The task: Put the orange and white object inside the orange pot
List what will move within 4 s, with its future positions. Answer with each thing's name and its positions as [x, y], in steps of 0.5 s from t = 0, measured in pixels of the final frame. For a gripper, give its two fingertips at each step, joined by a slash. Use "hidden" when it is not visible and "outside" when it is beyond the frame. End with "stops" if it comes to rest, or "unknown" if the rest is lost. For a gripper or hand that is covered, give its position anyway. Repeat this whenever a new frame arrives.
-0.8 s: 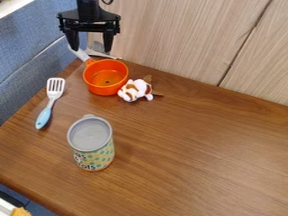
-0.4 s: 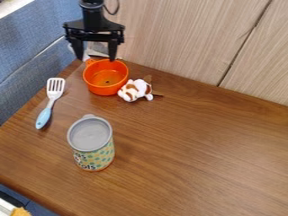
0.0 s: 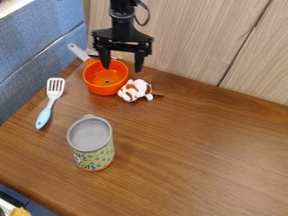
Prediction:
white and orange plush dog: [136, 90] [136, 90] [136, 89] [137, 89] [142, 86] [129, 63] [95, 50] [97, 62] [98, 70]
black robot gripper: [106, 68]/[138, 72] [115, 79]/[145, 85] [122, 87]/[146, 93] [128, 89]/[141, 92] [136, 87]/[144, 88] [123, 65]/[130, 66] [90, 51]/[98, 53] [92, 64]/[99, 65] [93, 72]/[100, 73]

